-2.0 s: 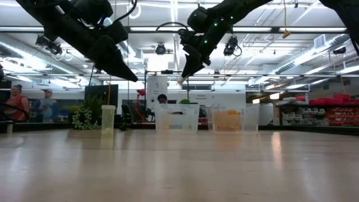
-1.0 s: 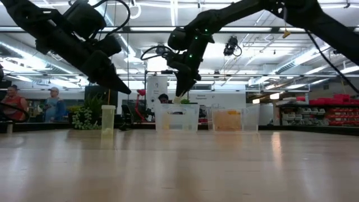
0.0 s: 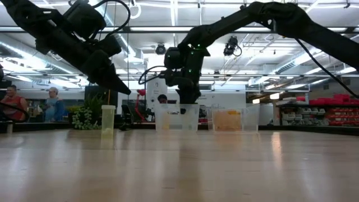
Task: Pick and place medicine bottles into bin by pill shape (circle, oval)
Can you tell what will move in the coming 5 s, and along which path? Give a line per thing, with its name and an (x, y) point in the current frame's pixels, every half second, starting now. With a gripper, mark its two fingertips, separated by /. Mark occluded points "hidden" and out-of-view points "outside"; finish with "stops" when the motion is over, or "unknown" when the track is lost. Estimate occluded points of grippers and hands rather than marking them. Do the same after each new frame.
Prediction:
robot's right gripper: (183, 112)/(185, 113) (182, 113)/(184, 114) (187, 120)/(189, 121) (185, 120)/(188, 121) (185, 120)/(188, 121) (185, 120)/(188, 121) (182, 115)/(186, 116) (182, 112)/(186, 113) (183, 109)/(187, 111) stops

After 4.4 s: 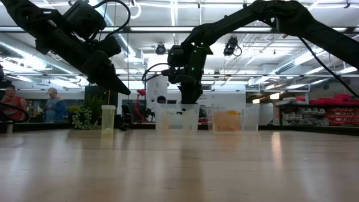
robot's left gripper: (129, 94)/(129, 94) (129, 94)/(129, 94) (129, 94)/(129, 94) (129, 94)/(129, 94) (129, 94)/(129, 94) (129, 94)/(129, 94) (129, 94)/(129, 94) (129, 94)/(129, 94) (117, 93)/(117, 92) (95, 107)/(95, 107) (102, 117)/(102, 117)
robot's right gripper: (184, 109)/(187, 111) (184, 110)/(188, 111) (185, 105)/(188, 107) (185, 96)/(188, 98) (185, 95)/(188, 98) (185, 95)/(188, 98) (185, 95)/(188, 97) (181, 78)/(184, 81) (173, 70)/(175, 74) (163, 83)/(163, 86) (163, 89)/(164, 93)

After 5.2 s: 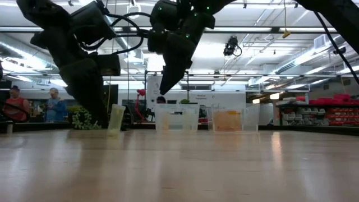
translucent yellow medicine bottle: (116, 120) (125, 120) (142, 126) (150, 130) (150, 130) (149, 130) (150, 130) (151, 130) (151, 130) (152, 129) (157, 121)
robot's left gripper: (105, 121)/(105, 120) (113, 124)/(113, 124) (119, 127)/(119, 127) (135, 116)/(135, 116) (144, 124)/(147, 125) (145, 126)/(147, 126) (144, 127)/(145, 128) (146, 126)/(147, 126) (145, 126)/(146, 127) (145, 126)/(146, 126) (139, 111)/(140, 111)
robot's right gripper: (164, 89)/(164, 94) (163, 99)/(164, 104) (167, 96)/(167, 102) (170, 118)/(169, 120) (169, 124)/(166, 126) (161, 124)/(158, 126) (160, 126)/(157, 128) (158, 126)/(156, 126) (159, 133)/(156, 133) (159, 133)/(157, 134) (164, 125)/(163, 125)

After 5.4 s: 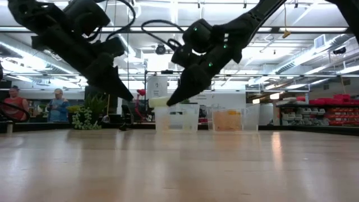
translucent yellow medicine bottle: (162, 102) (164, 91) (167, 79) (168, 76) (165, 84) (163, 85) (162, 83) (162, 81) (161, 80) (171, 86) (178, 89)
robot's left gripper: (129, 99)/(131, 98) (121, 105)/(122, 104) (120, 106)/(121, 106) (130, 88)/(134, 88) (140, 74)/(145, 72) (150, 80)/(155, 78) (151, 83)/(156, 82) (152, 85)/(156, 83) (152, 86)/(156, 85) (148, 88)/(151, 86) (145, 95)/(147, 94)
robot's right gripper: (169, 105)/(169, 106) (168, 89)/(169, 90) (170, 75)/(171, 76) (173, 76)/(174, 77) (172, 83)/(173, 85) (169, 85)/(171, 86) (166, 81)/(168, 83) (163, 73)/(165, 76) (161, 72)/(163, 75) (170, 80)/(172, 81) (177, 84)/(179, 85)

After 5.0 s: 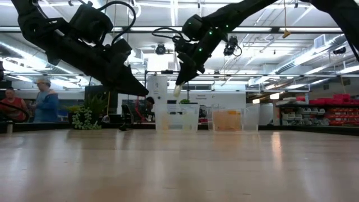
translucent yellow medicine bottle: (178, 89) (176, 91) (173, 93) (172, 103) (172, 114) (173, 118) stops
robot's right gripper: (177, 84)/(179, 85) (175, 78)/(177, 79) (167, 82)/(169, 83) (171, 92)/(174, 93) (167, 115)/(170, 115) (172, 115)/(175, 116) (172, 115)/(175, 116) (171, 115)/(174, 116) (171, 115)/(174, 116) (170, 106)/(173, 108) (172, 107)/(175, 109)

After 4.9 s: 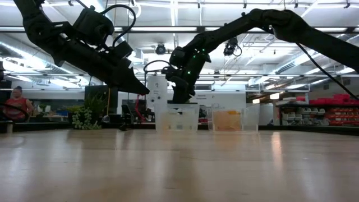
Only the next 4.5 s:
robot's left gripper: (145, 93)/(148, 93) (145, 93)/(148, 93) (145, 94)/(148, 93) (145, 94)/(148, 93) (145, 94)/(148, 94) (145, 94)/(148, 94) (144, 96)/(147, 96) (138, 89)/(141, 89) (135, 78)/(137, 76) (133, 62)/(132, 58)
robot's right gripper: (172, 107)/(175, 108) (172, 105)/(175, 107) (174, 96)/(177, 98) (175, 81)/(178, 84) (178, 74)/(181, 78) (179, 70)/(182, 73) (183, 53)/(185, 57) (197, 30)/(199, 35) (220, 26)/(222, 32) (243, 13)/(243, 21)

